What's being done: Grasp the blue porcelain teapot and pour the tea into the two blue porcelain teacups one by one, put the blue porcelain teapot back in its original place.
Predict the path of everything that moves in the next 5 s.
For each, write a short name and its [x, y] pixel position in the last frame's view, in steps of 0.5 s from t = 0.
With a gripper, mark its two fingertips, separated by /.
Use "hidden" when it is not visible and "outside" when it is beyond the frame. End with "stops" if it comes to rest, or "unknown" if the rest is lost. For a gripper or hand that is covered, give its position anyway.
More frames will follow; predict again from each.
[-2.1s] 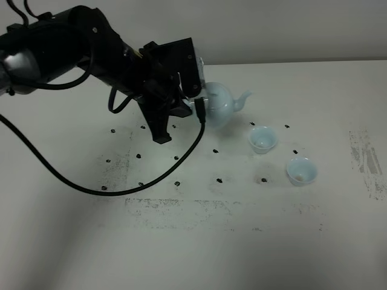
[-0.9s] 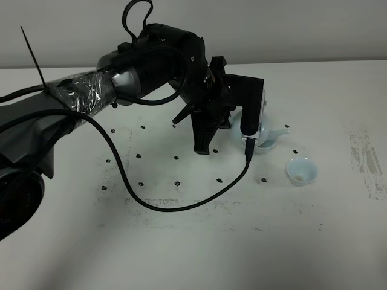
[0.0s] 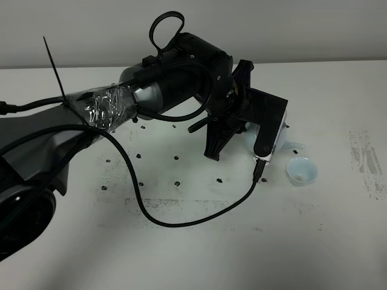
pale blue porcelain teapot: [267, 137] [267, 140] [266, 141] [266, 140] [273, 135] [276, 130] [279, 132] [278, 133] stops
black robot gripper: [244, 129]/[247, 121] [245, 131]/[248, 123] [244, 131]/[247, 122] [245, 129]/[248, 121] [252, 122]/[255, 114] [255, 116]/[260, 109] stops

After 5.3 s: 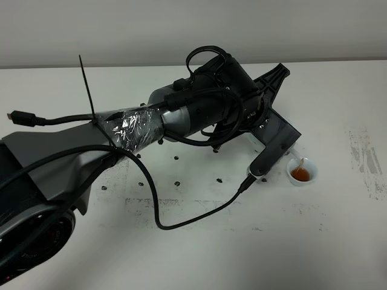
pale blue porcelain teapot: [275, 133] [275, 133] [275, 133] [275, 132] [275, 132] [275, 132] [277, 134] [279, 138] [283, 134] [277, 143] [271, 161]
black robot gripper: [258, 115]/[262, 108] [257, 115]/[262, 108] [258, 114]/[263, 107] [258, 114]/[263, 107] [258, 114]/[263, 107] [258, 114]/[263, 107] [260, 115]/[265, 108] [261, 121]/[265, 114] [261, 129]/[262, 121] [258, 150]/[255, 143] [255, 173]/[250, 166]

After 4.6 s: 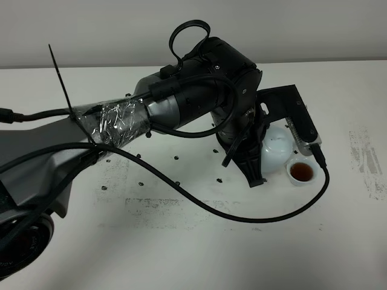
pale blue porcelain teapot: [274, 147] [270, 167] [268, 171] [248, 151] [223, 114] [226, 107] [231, 107] [228, 107] [230, 104] [233, 102] [234, 102]
black robot gripper: [258, 157]/[253, 150] [255, 179]/[249, 172] [253, 183]/[247, 177] [231, 160]/[227, 153] [202, 115]/[202, 107] [204, 100]/[207, 92] [210, 97]/[213, 89] [209, 93]/[212, 86] [212, 88]/[216, 81] [217, 85]/[221, 78] [219, 84]/[223, 77]

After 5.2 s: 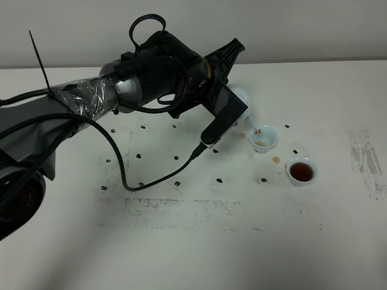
pale blue porcelain teapot: [234, 102] [233, 102] [234, 100] [235, 99] [235, 96] [236, 94] [236, 93] stops
black robot gripper: [219, 83]/[224, 77] [219, 83]/[224, 76] [220, 82]/[224, 75] [220, 80]/[225, 73] [221, 77]/[226, 71] [221, 75]/[226, 69] [222, 75]/[227, 69] stops

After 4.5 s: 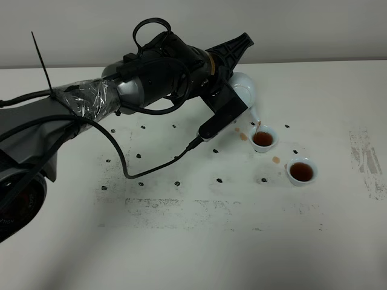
pale blue porcelain teapot: [238, 91] [238, 91] [238, 91] [239, 90] [241, 90] [223, 93] [224, 118] [219, 117] [202, 103] [170, 117] [124, 139]
black robot gripper: [223, 72]/[229, 66] [223, 72]/[229, 66] [223, 72]/[228, 66] [222, 76]/[226, 69] [220, 94]/[218, 86] [211, 107]/[205, 101] [213, 131]/[207, 126] [207, 131]/[201, 125] [191, 118]/[185, 112] [159, 132]/[153, 127] [115, 155]/[107, 152]

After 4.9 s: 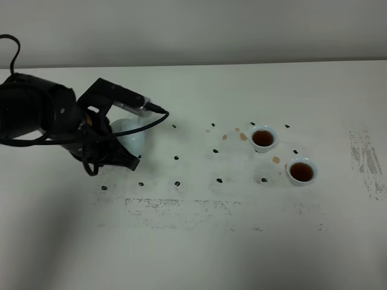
pale blue porcelain teapot: [126, 138] [117, 143] [107, 147] [103, 149] stops
black robot gripper: [117, 154]/[109, 150] [108, 159]/[100, 156] [99, 164]/[91, 161] [96, 166]/[88, 163] [97, 167]/[86, 163] [96, 176]/[77, 168] [92, 189]/[63, 177] outside outside outside outside

